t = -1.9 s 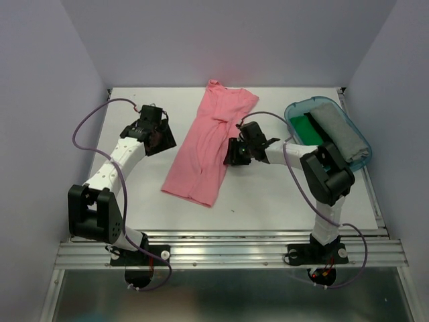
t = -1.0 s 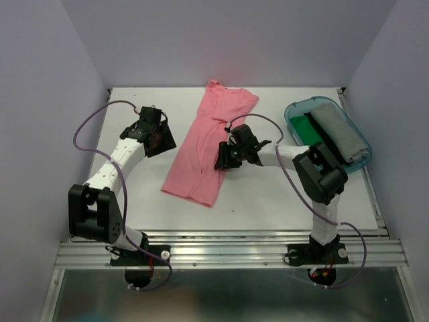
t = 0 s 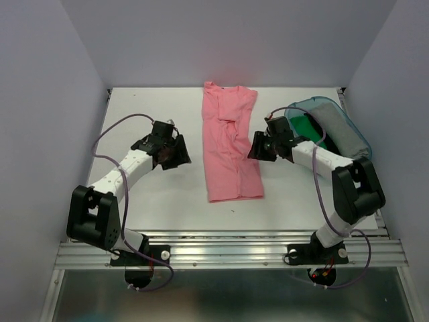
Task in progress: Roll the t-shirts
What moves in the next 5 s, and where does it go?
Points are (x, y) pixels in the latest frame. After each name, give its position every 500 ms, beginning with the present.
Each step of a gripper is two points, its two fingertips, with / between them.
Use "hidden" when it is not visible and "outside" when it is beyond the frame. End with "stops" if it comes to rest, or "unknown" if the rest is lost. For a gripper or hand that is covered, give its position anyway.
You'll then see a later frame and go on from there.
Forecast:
robot's left gripper: (178, 165)/(190, 161) (194, 184)/(206, 179) (193, 187)/(203, 183) (195, 196)/(203, 193) (196, 203)/(205, 199) (200, 202)/(209, 198) (207, 203)/(207, 203) (210, 205)/(210, 205) (209, 207)/(209, 207) (216, 186)/(216, 186) (213, 174)/(213, 174)
robot's right gripper: (247, 157)/(256, 159) (257, 188)/(266, 191) (253, 203)/(253, 203) (253, 207)/(260, 209) (255, 203)/(262, 205) (253, 202)/(260, 204) (252, 204)/(255, 205) (254, 206)/(254, 206) (257, 205)/(257, 205) (256, 184)/(256, 184) (254, 176)/(254, 176)

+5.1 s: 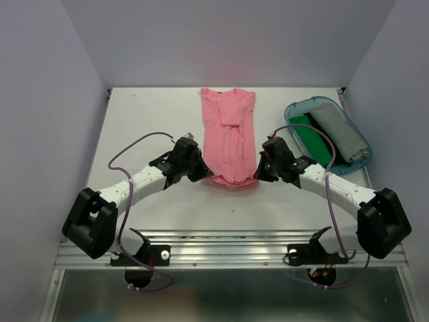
robot's left gripper: (212, 173)/(212, 173) (211, 174)/(211, 174) (208, 172)/(208, 172) (197, 173)/(209, 166) (210, 171)/(210, 171) (215, 176)/(215, 176) (217, 166)/(217, 166) (214, 166)/(214, 166) (214, 176)/(214, 176) (213, 177)/(213, 177) (229, 171)/(229, 171)
robot's right gripper: (255, 176)/(255, 176) (255, 176)/(255, 176) (254, 173)/(254, 173) (249, 161)/(262, 164) (251, 172)/(251, 172) (249, 174)/(249, 174) (249, 174)/(249, 174) (243, 169)/(243, 169) (233, 169)/(233, 169) (238, 167)/(238, 167) (244, 168)/(244, 168)

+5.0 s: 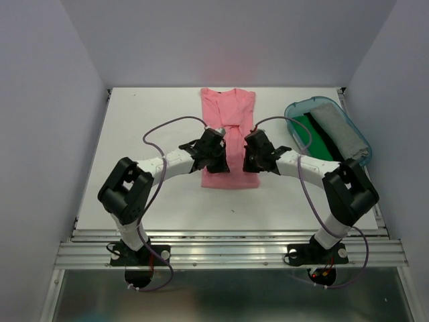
robot's left gripper: (229, 171)/(229, 171) (222, 172)/(222, 172) (217, 161)/(217, 161) (211, 164)/(211, 164) (208, 169)/(208, 169) (208, 170)/(208, 170) (206, 168)/(206, 168) (196, 174)/(211, 171) (200, 182)/(209, 179) (206, 182)/(206, 182) (205, 189)/(205, 189)
robot's right gripper: (244, 168)/(244, 168) (249, 171)/(249, 171) (250, 165)/(250, 165) (249, 166)/(249, 166) (249, 167)/(249, 167) (250, 168)/(250, 168) (252, 172)/(252, 172) (257, 180)/(268, 181) (254, 185)/(263, 186) (256, 184)/(257, 184) (256, 189)/(256, 189)

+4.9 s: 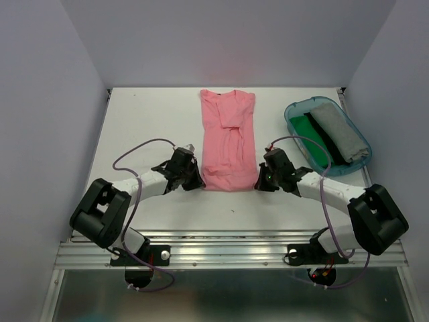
pink t-shirt: (229, 141) (227, 150) (226, 152) (226, 150) (226, 148) (226, 145) stops
robot's left gripper: (205, 185)/(205, 185) (201, 198)/(201, 198) (200, 199)/(200, 199) (201, 196)/(201, 196) (200, 186)/(200, 186) (199, 179)/(199, 179) (197, 173)/(197, 173) (199, 168)/(199, 168) (192, 166)/(202, 160) (202, 159)/(202, 159) (204, 165)/(204, 165)
robot's right gripper: (255, 187)/(255, 187) (254, 200)/(254, 200) (254, 199)/(254, 199) (256, 194)/(256, 194) (254, 185)/(254, 185) (254, 178)/(254, 178) (254, 175)/(254, 175) (254, 172)/(254, 172) (248, 165)/(259, 166) (250, 162)/(250, 162) (250, 170)/(250, 170)

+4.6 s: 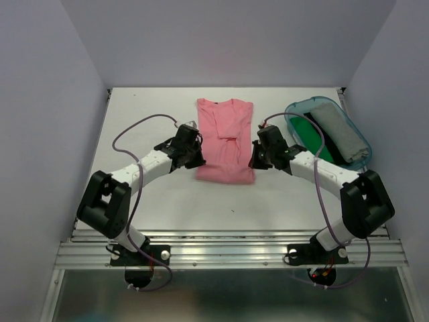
pink t-shirt: (225, 142) (225, 141) (225, 141) (225, 141) (225, 141) (225, 141) (225, 142) (223, 147) (218, 157) (216, 160) (216, 161)
robot's left gripper: (204, 163)/(204, 163) (203, 166)/(203, 166) (211, 160)/(211, 160) (206, 171)/(206, 171) (171, 131)/(171, 131) (165, 144)/(165, 144) (164, 144)/(164, 144) (161, 144)/(161, 144) stops
robot's right gripper: (250, 164)/(250, 164) (251, 169)/(251, 169) (240, 161)/(240, 161) (239, 170)/(239, 170) (221, 172)/(234, 163) (220, 188)/(228, 175) (221, 177)/(221, 177) (217, 190)/(217, 190) (208, 192)/(208, 192) (202, 194)/(202, 194) (204, 188)/(204, 188)

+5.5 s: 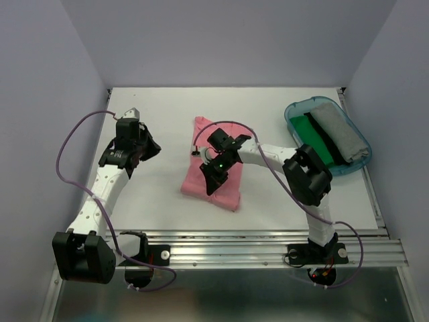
robot's left gripper: (159, 148)/(159, 148) (159, 148)/(159, 148) (182, 178)/(182, 178) (187, 192)/(187, 192) (186, 189)/(186, 189) (172, 165)/(172, 165) (136, 141)/(138, 140) (136, 147)/(137, 146) (134, 147)/(136, 146) (136, 149)/(138, 148) (143, 155)/(144, 155)
robot's right gripper: (207, 195)/(207, 195) (198, 206)/(203, 200) (219, 184)/(219, 184) (229, 196)/(229, 196) (228, 198)/(228, 198) (220, 189)/(223, 187) (194, 208)/(204, 191) (197, 201)/(202, 189) (197, 195)/(197, 195) (193, 193)/(193, 193) (194, 194)/(194, 194)

